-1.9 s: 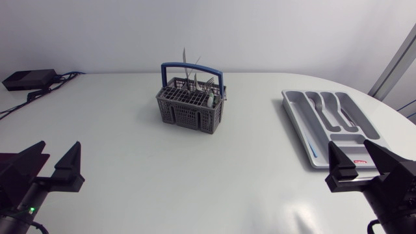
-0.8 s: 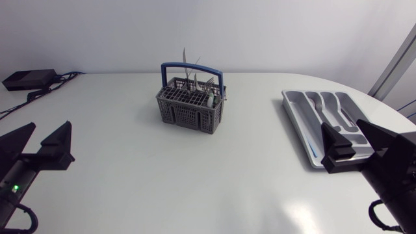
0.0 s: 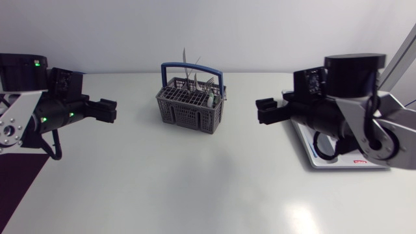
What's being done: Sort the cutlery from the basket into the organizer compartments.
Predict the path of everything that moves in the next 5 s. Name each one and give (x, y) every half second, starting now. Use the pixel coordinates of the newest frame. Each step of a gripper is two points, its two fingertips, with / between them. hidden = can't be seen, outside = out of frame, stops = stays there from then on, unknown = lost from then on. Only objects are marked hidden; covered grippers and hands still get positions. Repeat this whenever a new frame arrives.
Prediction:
grey cutlery basket with blue handle: (192, 105) (192, 105) (192, 105) (191, 106) (197, 114) (198, 116) (200, 116) (204, 120) (203, 121) (203, 122) (202, 127)
white plastic spoon: (210, 106) (210, 106) (210, 106) (209, 107) (213, 119) (214, 122) (217, 123) (227, 125) (228, 126) (228, 127) (229, 133)
metal spoon: (189, 98) (189, 98) (189, 98) (189, 98) (193, 107) (194, 109) (196, 110) (202, 115) (202, 117) (202, 117) (202, 124)
robot's left gripper: (91, 102)/(120, 109) (124, 100)/(145, 109) (132, 90)/(152, 98) (124, 97)/(144, 105) (126, 98)/(144, 107) (145, 97)/(160, 104) (155, 104)/(169, 111) (158, 116)/(171, 126) (144, 120)/(156, 132) (157, 109)/(169, 117) (163, 113)/(173, 120)
robot's right gripper: (255, 104)/(284, 98) (232, 95)/(256, 87) (215, 92)/(232, 82) (216, 88)/(221, 85) (224, 102)/(228, 100) (229, 107)/(247, 94) (237, 125)/(242, 122) (238, 130)/(242, 127) (246, 130)/(250, 128) (246, 122)/(251, 121) (240, 119)/(243, 119)

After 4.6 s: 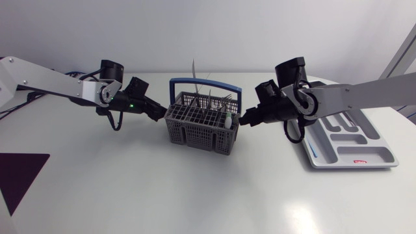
grey cutlery basket with blue handle: (203, 122) (201, 129) (200, 136) (194, 139) (194, 137) (199, 135) stops
white plastic spoon: (228, 127) (229, 134) (231, 142) (227, 145) (224, 144) (230, 140) stops
metal spoon: (202, 117) (202, 126) (202, 134) (197, 137) (196, 135) (202, 133) stops
robot's left gripper: (160, 108)/(172, 116) (163, 117)/(173, 124) (157, 134)/(166, 145) (149, 141)/(158, 152) (150, 134)/(160, 145) (154, 136)/(163, 147) (130, 133)/(141, 145) (127, 127)/(141, 148) (154, 129)/(167, 154) (161, 135)/(174, 159) (161, 132)/(174, 156)
robot's right gripper: (243, 120)/(248, 118) (239, 120)/(243, 120) (237, 128)/(241, 128) (232, 133)/(236, 132) (233, 132)/(237, 131) (236, 127)/(241, 126) (253, 132)/(266, 128) (252, 132)/(268, 125) (235, 138)/(250, 131) (227, 137)/(239, 131) (227, 140)/(234, 137)

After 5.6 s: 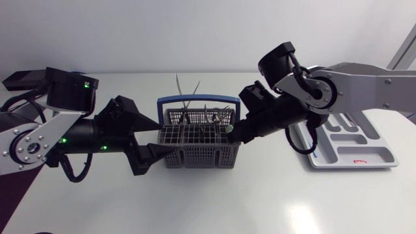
white plastic spoon: (231, 140) (237, 136) (285, 142) (333, 147) (372, 153) (370, 158) (364, 161) (361, 161) hidden hidden hidden
robot's left gripper: (162, 132)/(175, 156) (162, 132)/(175, 156) (162, 132)/(176, 157) (164, 132)/(177, 156) (168, 128)/(182, 154) (173, 123)/(187, 150) (178, 117)/(189, 146) (199, 118)/(194, 150) (206, 117)/(193, 141) (210, 127)/(196, 143) (210, 126)/(195, 141)
robot's right gripper: (230, 140)/(232, 139) (234, 129)/(235, 129) (249, 112)/(250, 112) (332, 114)/(332, 114) (364, 140)/(365, 139) (369, 152)/(370, 152) (363, 160)/(371, 157) (359, 161)/(381, 153) (348, 159)/(371, 149) (337, 160)/(359, 149) (335, 158)/(357, 146)

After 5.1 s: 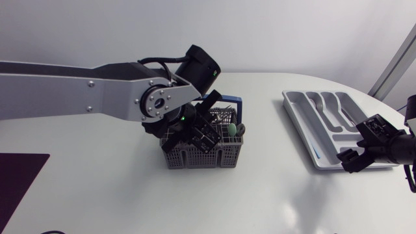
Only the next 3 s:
metal spoon: hidden hidden hidden hidden (198, 105) (219, 98) (248, 97)
robot's left gripper: (210, 126)/(195, 141) (211, 126)/(196, 141) (213, 122)/(200, 140) (206, 110)/(206, 110) (196, 89)/(196, 90) (206, 80)/(206, 81) (236, 89)/(236, 89)
robot's right gripper: (335, 158)/(357, 146) (335, 158)/(357, 146) (333, 161)/(355, 149) (332, 155)/(354, 142) (324, 144)/(349, 127) (303, 143)/(329, 120) (275, 135)/(295, 115)

